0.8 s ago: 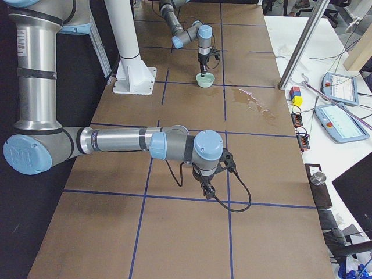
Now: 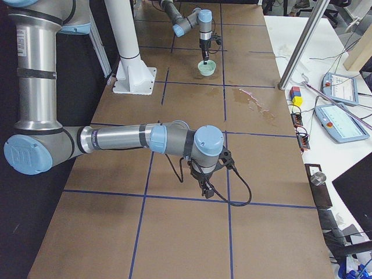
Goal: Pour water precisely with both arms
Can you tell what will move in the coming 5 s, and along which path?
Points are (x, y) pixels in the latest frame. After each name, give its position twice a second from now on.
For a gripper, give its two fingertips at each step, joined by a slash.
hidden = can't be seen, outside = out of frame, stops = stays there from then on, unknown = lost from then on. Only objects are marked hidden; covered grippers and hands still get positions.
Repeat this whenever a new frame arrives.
light green bowl: (207, 68) (209, 58) (211, 49) (211, 42) (209, 38) (207, 34) (206, 33) stops
robot's left gripper: (206, 66)/(206, 67) (209, 57)/(209, 57) (211, 48)/(211, 48) (210, 42)/(210, 42) (208, 36)/(208, 37) (208, 32)/(208, 32) (206, 32)/(206, 32) (206, 32)/(206, 33) (208, 29)/(207, 31) (217, 13)/(216, 16) (220, 2)/(220, 7)
robot's right gripper: (194, 174)/(204, 194) (192, 172)/(203, 190) (192, 171)/(203, 190) (189, 169)/(200, 187) (189, 167)/(200, 185) (189, 166)/(200, 185) stops

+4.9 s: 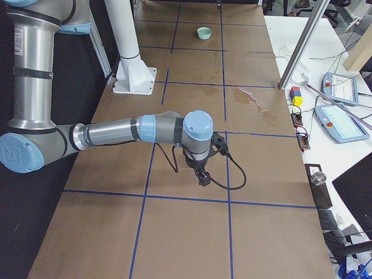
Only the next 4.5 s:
robot's left gripper: (220, 3)/(220, 8) outside/(216, 0) outside outside outside outside stops
robot's right gripper: (190, 165)/(202, 183) (191, 164)/(201, 182) (189, 167)/(198, 186) (187, 171)/(195, 191) (188, 172)/(196, 191) (189, 171)/(195, 191) (193, 170)/(197, 190) (198, 175)/(202, 195) stops

